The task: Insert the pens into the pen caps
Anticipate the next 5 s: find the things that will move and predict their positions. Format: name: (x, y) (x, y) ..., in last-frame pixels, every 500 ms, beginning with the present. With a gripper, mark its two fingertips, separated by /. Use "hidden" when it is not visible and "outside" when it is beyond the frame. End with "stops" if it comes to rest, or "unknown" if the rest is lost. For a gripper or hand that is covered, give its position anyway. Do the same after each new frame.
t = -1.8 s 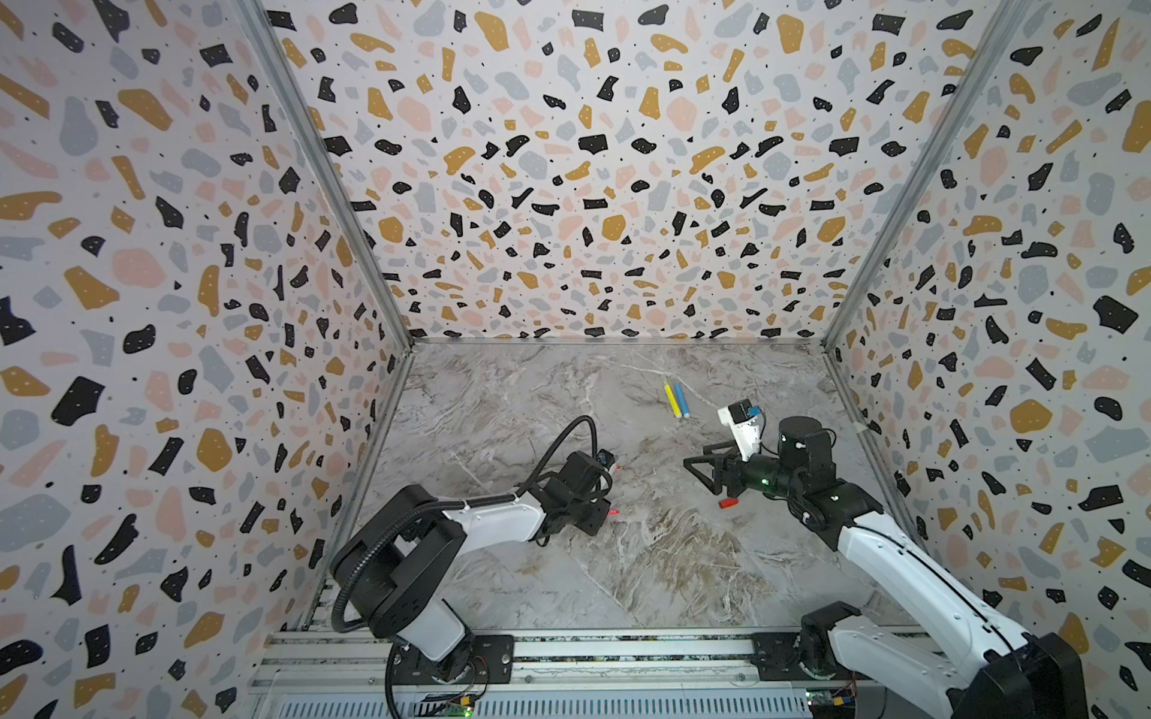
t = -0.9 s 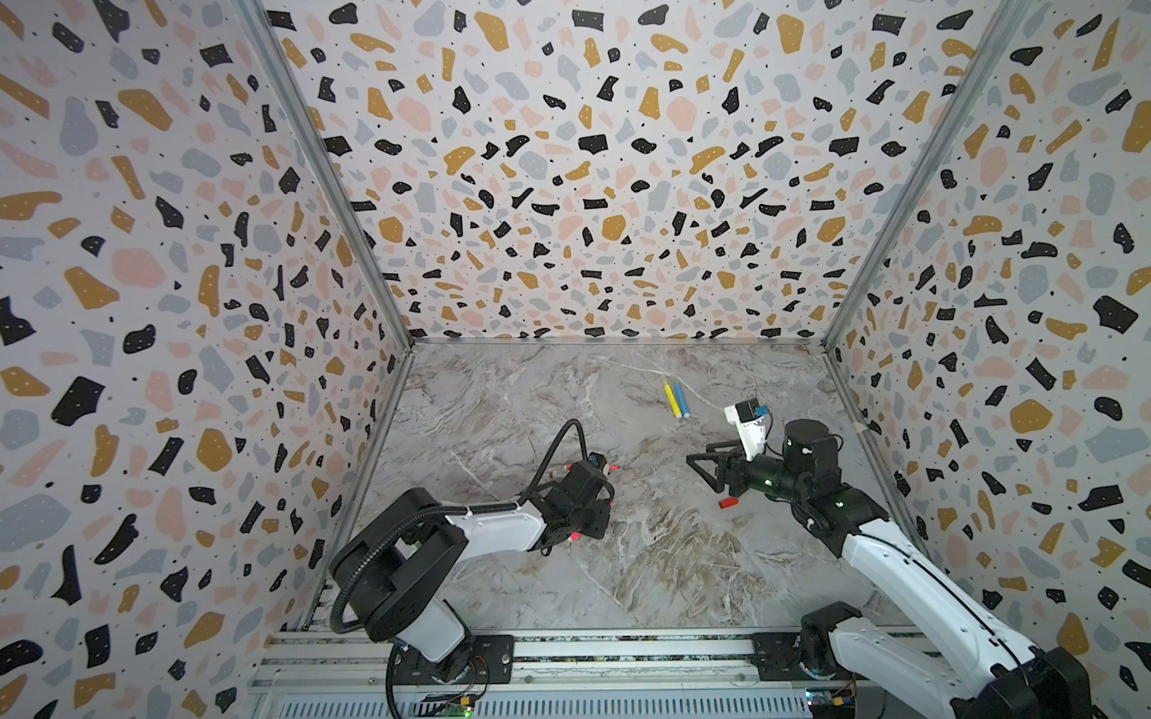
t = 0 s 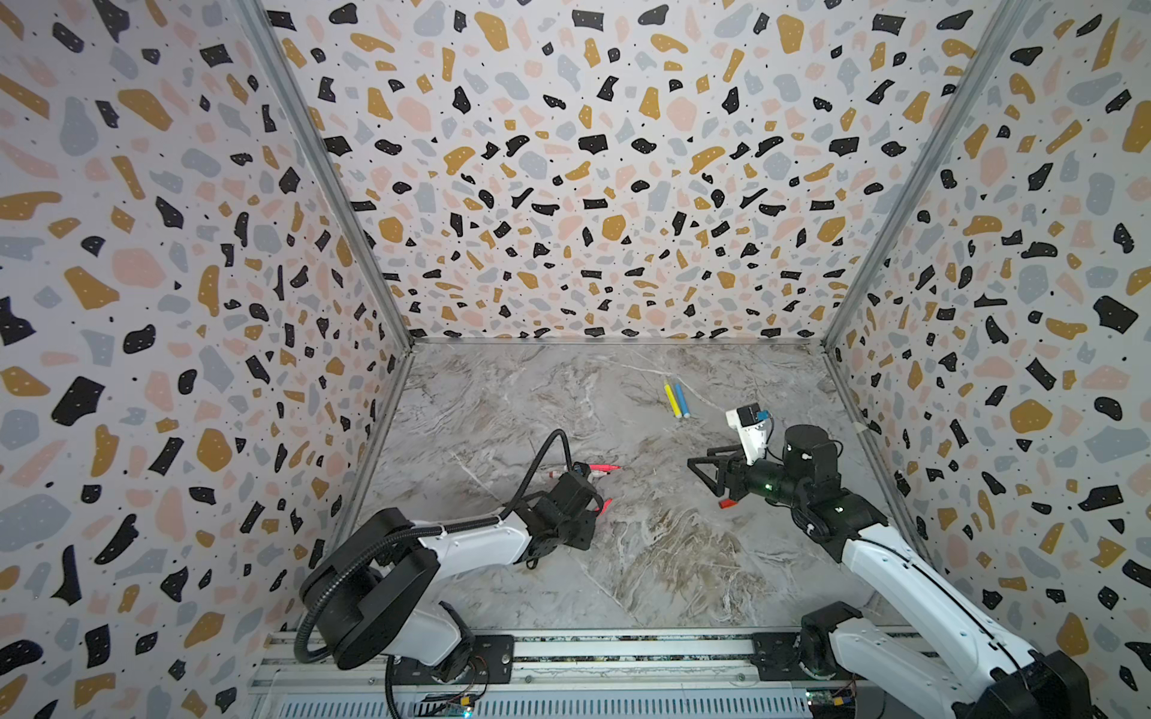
pink highlighter pen: (588, 521) (597, 523) (608, 521) (617, 514) (621, 510) (620, 507) (619, 503) (618, 505) (615, 504) stops
robot's left gripper: (575, 521)/(591, 526) (598, 525)/(604, 528) (603, 530)/(607, 531) (614, 518)/(617, 520) (618, 516)/(621, 517) (618, 514)/(622, 516) (615, 519)/(626, 525) (618, 520)/(626, 524) (624, 520)/(628, 522) (617, 515)/(622, 517) (611, 521)/(615, 523)
robot's right gripper: (690, 461)/(707, 452) (690, 461)/(708, 453) (681, 486)/(696, 478) (650, 513)/(657, 507) (628, 494)/(632, 490) (616, 498)/(617, 497) (614, 490)/(615, 488) (612, 499)/(613, 497) (611, 501)/(612, 499) (630, 471)/(643, 464) (676, 475)/(696, 473)

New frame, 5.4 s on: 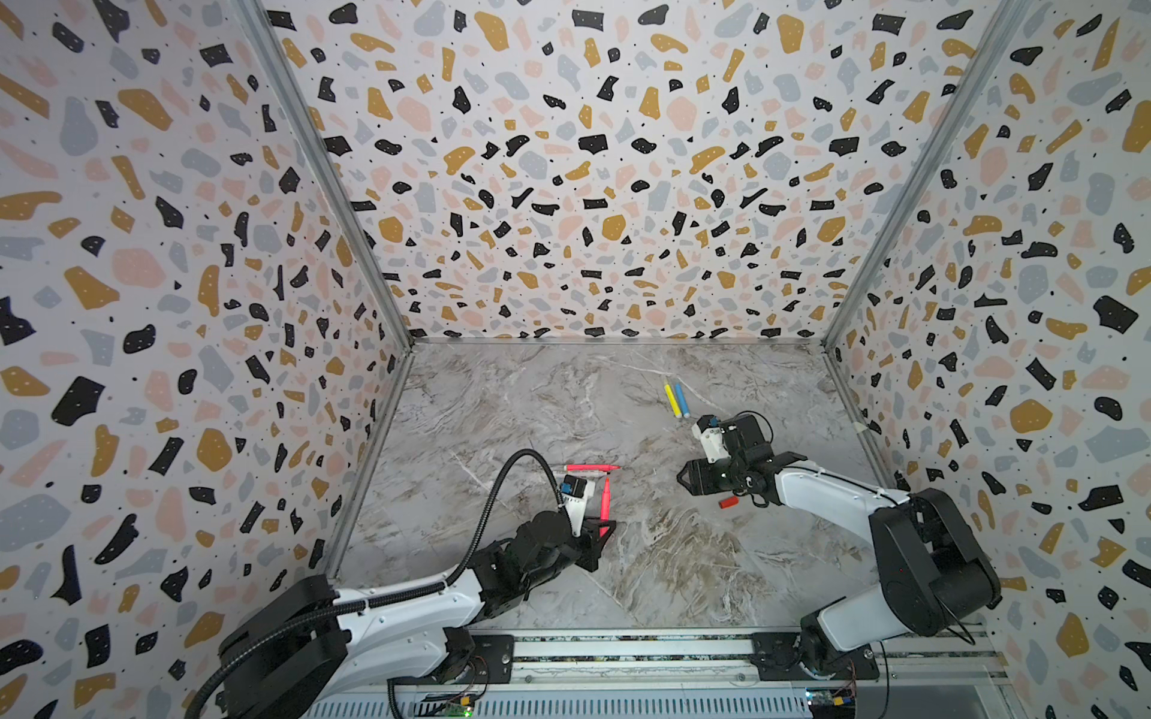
pink highlighter pen: (606, 507) (606, 507) (606, 507) (606, 507) (606, 507) (604, 507) (602, 507) (605, 507) (627, 505) (648, 502) (656, 498)
robot's left gripper: (609, 522)/(614, 524) (609, 523)/(613, 525) (608, 523)/(613, 525) (608, 524)/(612, 526) (607, 523)/(612, 525) (607, 522)/(611, 524) (605, 524)/(610, 525) (605, 520)/(610, 522) (634, 518)/(639, 521) (657, 517)/(662, 520) (664, 516)/(669, 519)
robot's right gripper: (678, 475)/(699, 472) (681, 478)/(701, 475) (685, 483)/(705, 480) (682, 493)/(701, 489) (685, 492)/(703, 489) (682, 487)/(696, 485) (687, 488)/(692, 486) (668, 467)/(672, 466) (657, 448)/(658, 445) (664, 453)/(663, 450) (666, 447)/(666, 444)

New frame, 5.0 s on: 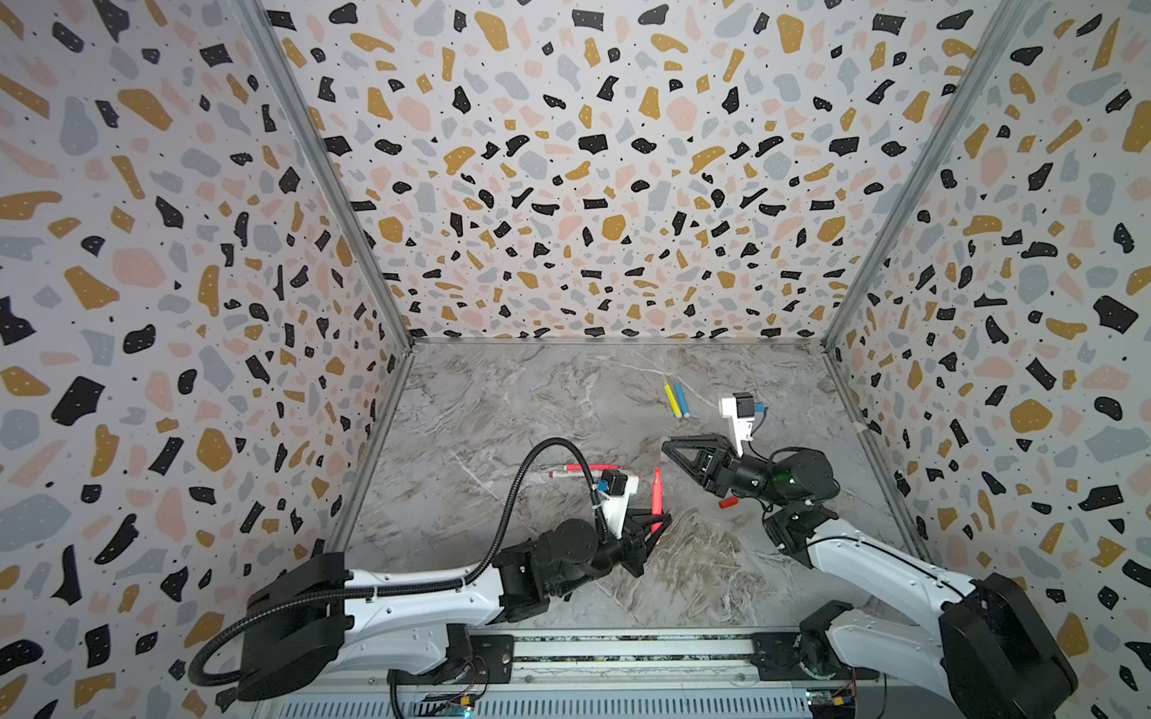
pink highlighter pen: (656, 498) (658, 498) (656, 498) (654, 497) (651, 491) (656, 492) (660, 496) (660, 499) (655, 506) (644, 517) (634, 514)
translucent pen cap: (664, 448) (661, 449) (658, 454) (654, 465) (651, 458) (656, 460) (662, 464) (662, 466) (659, 475) (651, 486) (640, 483)
robot's left gripper: (665, 515)/(670, 518) (666, 515)/(671, 518) (665, 514)/(670, 517) (661, 511)/(666, 514) (662, 502)/(667, 506) (662, 499)/(667, 502) (670, 509)/(675, 512) (671, 511)/(675, 515) (659, 518)/(664, 522) (645, 527)/(650, 532) (639, 525)/(642, 529)
robot's right gripper: (666, 447)/(665, 444) (663, 448)/(662, 445) (659, 454)/(659, 452) (654, 469)/(653, 466) (653, 485)/(652, 477) (669, 475)/(672, 458) (655, 440)/(659, 422) (647, 451)/(649, 440) (645, 470)/(645, 466) (638, 483)/(639, 480) (628, 478)/(629, 474)

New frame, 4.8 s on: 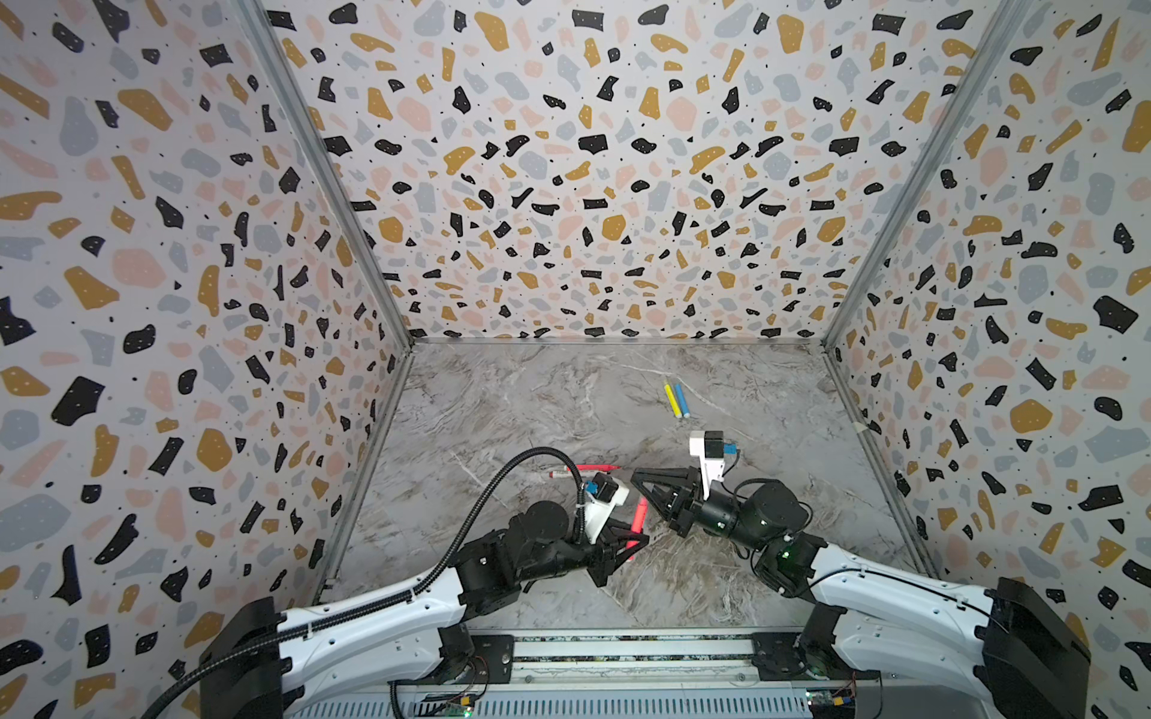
pink highlighter pen: (638, 519) (621, 495) (610, 478) (611, 479) (614, 481) (638, 461) (658, 434) (655, 411) (660, 406) stops
translucent pen cap: (646, 489) (623, 464) (608, 446) (610, 447) (614, 449) (638, 431) (657, 406) (651, 389) stops
robot's left gripper: (642, 528)/(646, 533) (626, 482)/(631, 485) (619, 485)/(624, 488) (623, 485)/(627, 488) (626, 488)/(630, 492) (618, 484)/(630, 491) (589, 488)/(606, 493) (581, 491)/(599, 496) (578, 491)/(596, 495) (575, 492)/(593, 497) (579, 480)/(599, 484)
robot's right gripper: (631, 483)/(633, 479) (630, 497)/(638, 481) (628, 480)/(636, 463) (614, 481)/(620, 469) (610, 482)/(613, 476) (613, 473)/(616, 470) (655, 426)/(659, 425) (646, 396)/(650, 395) (657, 396)/(661, 395) (660, 395)/(675, 391) (659, 396)/(678, 390)

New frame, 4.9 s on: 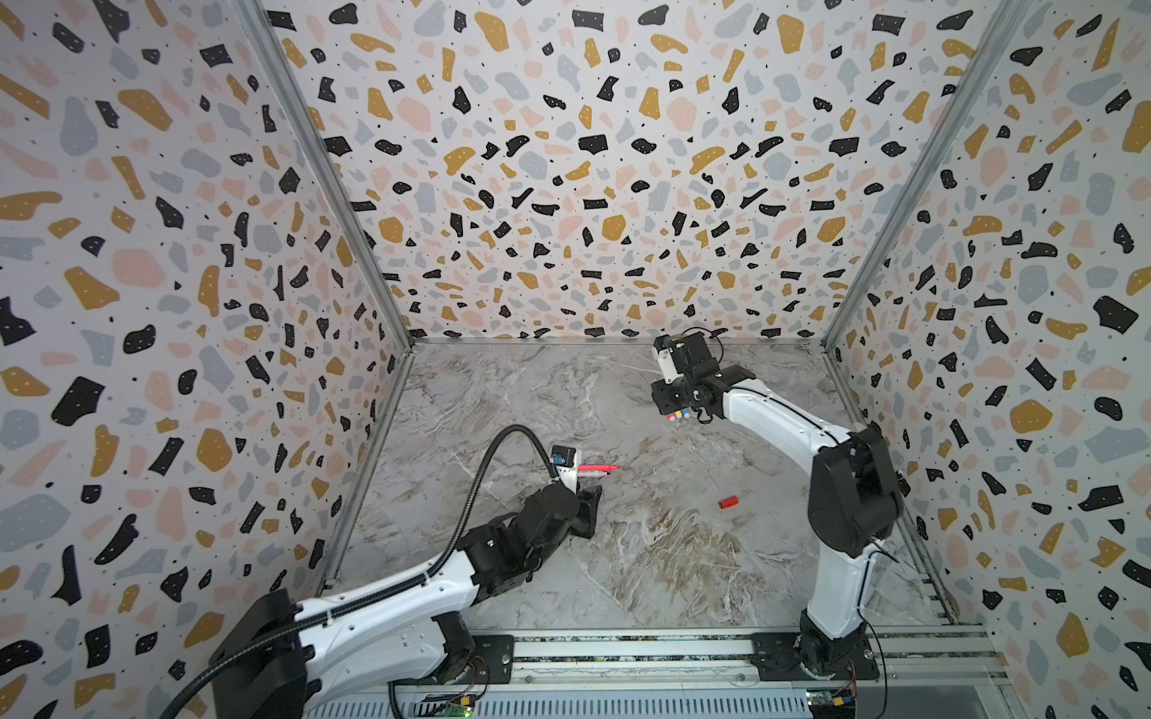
white marker pen: (574, 475) (574, 475) (574, 475) (574, 475) (574, 475) (575, 476) (575, 478) (584, 480) (592, 482) (607, 490) (631, 507)
robot's left gripper: (580, 484)/(599, 488) (560, 469)/(580, 469) (555, 457)/(575, 457) (561, 458)/(580, 458) (561, 460)/(580, 461) (560, 466)/(579, 467) (557, 476)/(576, 477) (565, 488)/(585, 490) (582, 495)/(596, 498) (606, 512)/(610, 514) (628, 513)/(631, 515)
robot's right gripper: (656, 394)/(674, 389) (672, 430)/(692, 423) (675, 449)/(694, 443) (676, 453)/(694, 448) (676, 459)/(694, 454) (677, 458)/(695, 453) (679, 462)/(697, 456) (680, 462)/(698, 456) (682, 461)/(699, 456) (684, 466)/(701, 461) (671, 497)/(683, 493)

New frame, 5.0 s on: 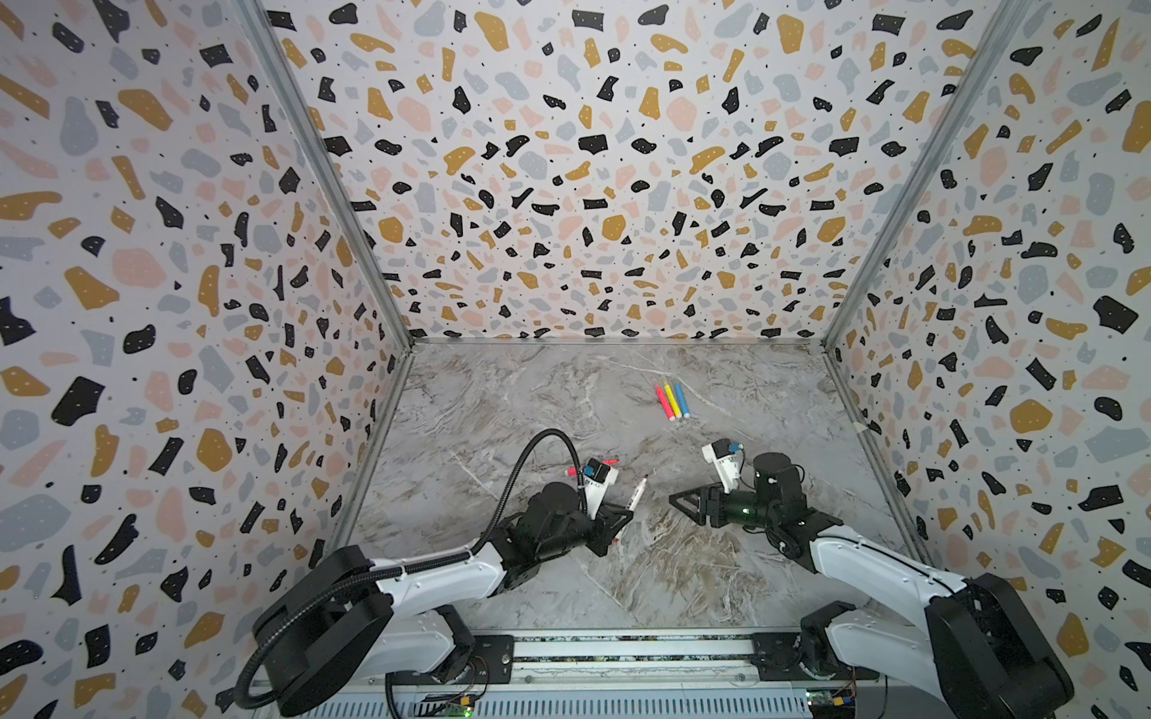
robot's left gripper: (628, 513)/(631, 515) (639, 515)/(642, 517) (643, 518)/(648, 522) (647, 518)/(654, 522) (647, 517)/(652, 520) (642, 510)/(647, 513) (631, 520)/(636, 523) (628, 524)/(633, 527) stops
robot's right gripper: (671, 497)/(683, 493) (648, 504)/(653, 500) (639, 506)/(640, 505) (636, 505)/(637, 503) (635, 505)/(637, 503) (677, 455)/(692, 453) (704, 473)/(725, 473) (721, 491)/(740, 494) (722, 499)/(738, 503) (721, 485)/(737, 490) (724, 489)/(732, 491)

